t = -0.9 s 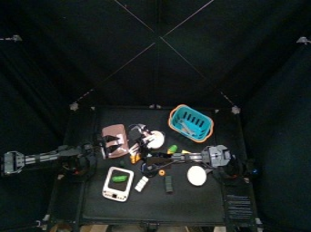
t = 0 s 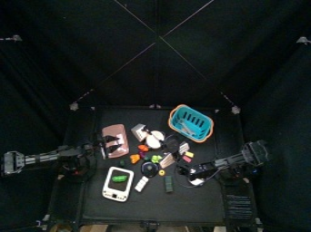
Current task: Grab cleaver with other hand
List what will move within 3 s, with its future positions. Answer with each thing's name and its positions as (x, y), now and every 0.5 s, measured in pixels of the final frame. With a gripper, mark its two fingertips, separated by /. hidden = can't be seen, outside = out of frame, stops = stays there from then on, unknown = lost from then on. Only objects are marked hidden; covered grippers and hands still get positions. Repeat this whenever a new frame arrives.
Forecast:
toy cleaver: (158, 140) (164, 147) (170, 155) (167, 160) stops
left gripper: (120, 138)/(122, 145) (122, 143)/(123, 147) (124, 147)/(124, 148) (129, 150)/(128, 154) (146, 154)/(144, 160) (157, 156)/(156, 164) (161, 156)/(159, 165)
right gripper: (160, 142)/(162, 140) (167, 150)/(169, 148) (175, 157)/(175, 155) (172, 161)/(172, 159) stops

